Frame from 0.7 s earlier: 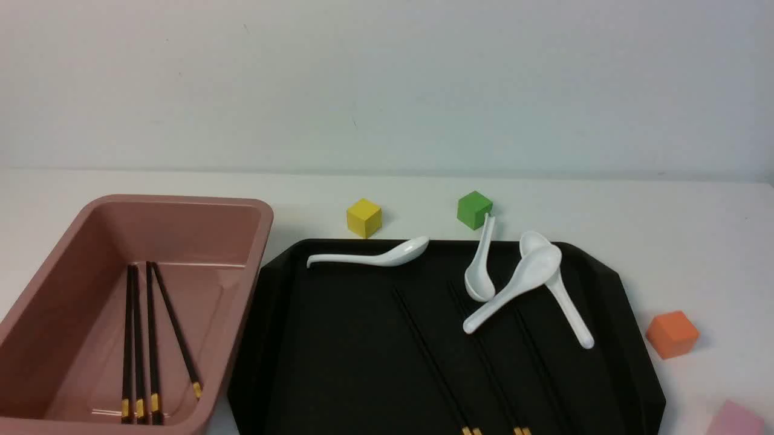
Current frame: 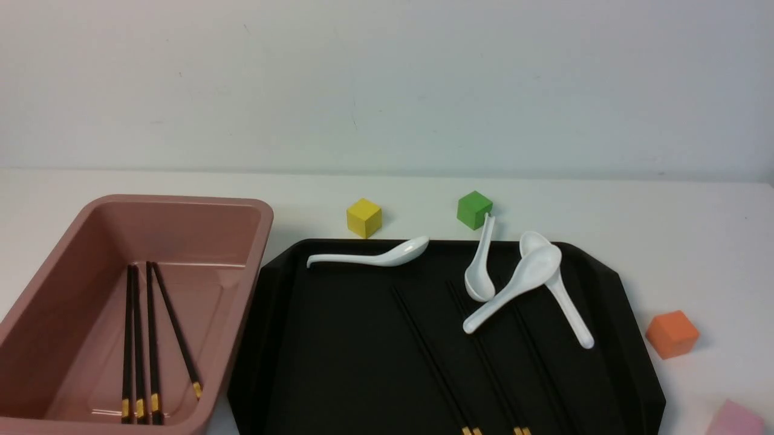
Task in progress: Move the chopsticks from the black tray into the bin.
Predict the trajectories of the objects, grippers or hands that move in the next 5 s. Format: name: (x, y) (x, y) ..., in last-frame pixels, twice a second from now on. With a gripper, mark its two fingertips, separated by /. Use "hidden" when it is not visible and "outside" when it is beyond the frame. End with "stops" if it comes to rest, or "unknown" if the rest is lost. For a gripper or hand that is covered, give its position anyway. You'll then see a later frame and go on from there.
black chopstick with gold band: (432, 367) (432, 367) (432, 367) (432, 367) (432, 367) (433, 367) (434, 367) (434, 367) (433, 336) (431, 256) (127, 286)
black chopstick with gold band: (440, 367) (440, 367) (440, 367) (440, 367) (440, 367) (446, 367) (450, 366) (450, 366) (446, 336) (438, 261) (133, 290)
robot's left gripper: outside outside outside outside (354, 431)/(356, 430) (437, 423)/(467, 412) (443, 399)/(467, 389) (441, 395)/(474, 379) (456, 399)/(467, 393) (428, 275)/(442, 273) (114, 314)/(130, 312)

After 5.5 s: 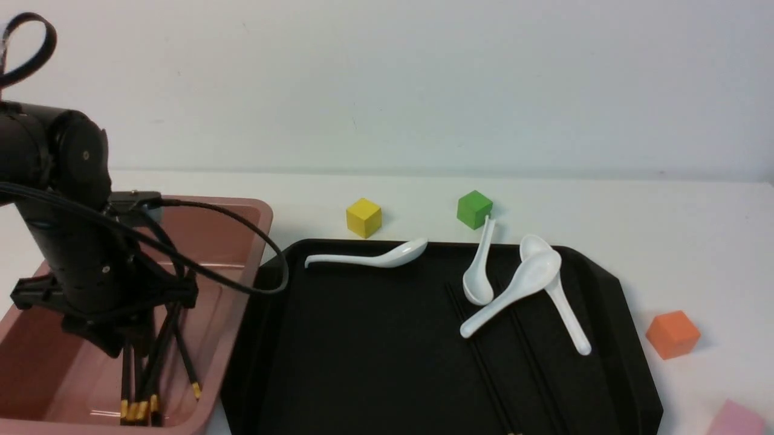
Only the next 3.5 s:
black chopstick with gold band: (163, 347) (191, 341) stops
robot's left gripper: (122, 346)/(146, 345) (62, 339)/(62, 339) (10, 341)/(10, 341) (25, 350)/(25, 350) outside outside stops

